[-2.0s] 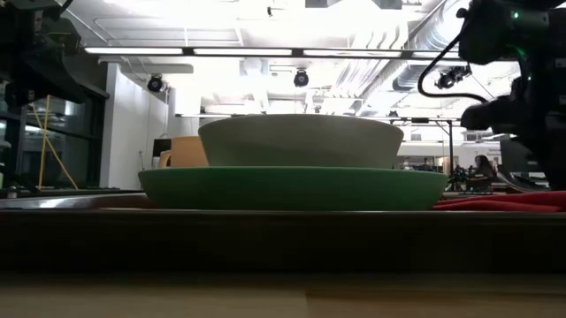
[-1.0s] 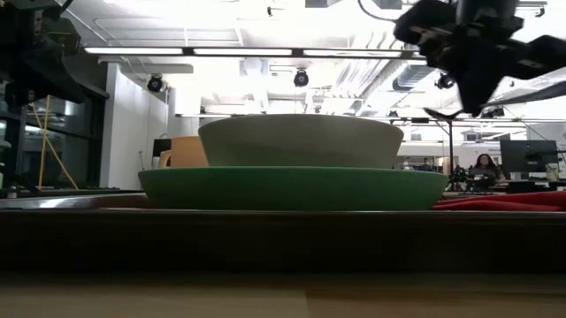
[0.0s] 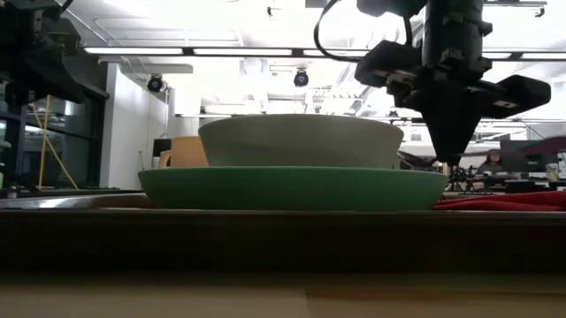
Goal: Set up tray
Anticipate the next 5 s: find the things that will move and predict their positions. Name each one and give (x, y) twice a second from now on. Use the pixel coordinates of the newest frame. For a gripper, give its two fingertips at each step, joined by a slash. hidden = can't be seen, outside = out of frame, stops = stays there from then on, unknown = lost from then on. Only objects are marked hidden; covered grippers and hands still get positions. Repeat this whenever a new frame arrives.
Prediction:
metal utensil: (486, 154) (487, 172) (488, 191) (488, 199) stops
robot's right gripper: (442, 162)/(442, 162) (451, 185)/(451, 185) (450, 197)/(451, 197) (446, 197)/(452, 198) (454, 165)/(461, 166) (559, 114)/(562, 114) outside outside outside outside outside

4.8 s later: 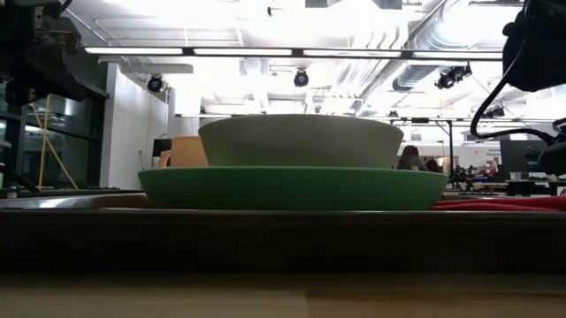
knife with pale handle: hidden hidden hidden hidden hidden hidden hidden hidden hidden (547, 188) (545, 162)
robot's left gripper: (84, 101)/(85, 98) (91, 96)/(91, 94) (117, 69)/(117, 66) (124, 59)/(123, 55) (125, 74)/(123, 70) (122, 84)/(120, 80) stops

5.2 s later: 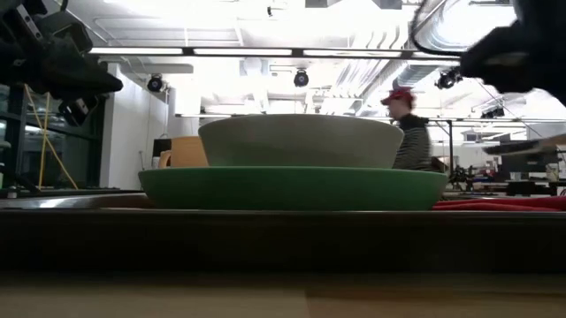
knife with pale handle: (544, 144) (535, 161) (527, 179) (520, 190) (517, 191) hidden hidden hidden hidden hidden hidden
robot's left gripper: (122, 87)/(120, 83) (121, 89)/(119, 85) (117, 92)/(115, 89) (116, 96)/(114, 92) (116, 96)/(114, 92) (113, 95)/(110, 91) stops
robot's right gripper: outside (564, 144)/outside outside outside outside outside outside outside outside (507, 157)/(526, 159) (447, 83)/(456, 90)

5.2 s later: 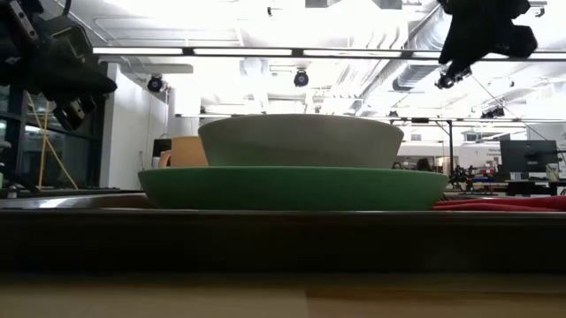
robot's left gripper: (116, 91)/(114, 87) (75, 21)/(67, 15) outside (78, 2)/outside (94, 21)/(88, 17) (92, 7)/(86, 2) (101, 17)/(95, 13) (100, 15)/(94, 11) (100, 22)/(94, 18) (100, 27)/(94, 23) (100, 30)/(94, 26)
robot's right gripper: (441, 67)/(447, 74) (449, 51)/(450, 60) (456, 33)/(451, 46) (455, 58)/(448, 71) (443, 76)/(436, 85) (441, 61)/(434, 71) (443, 64)/(437, 74) (450, 66)/(444, 76) (452, 76)/(445, 85) stops

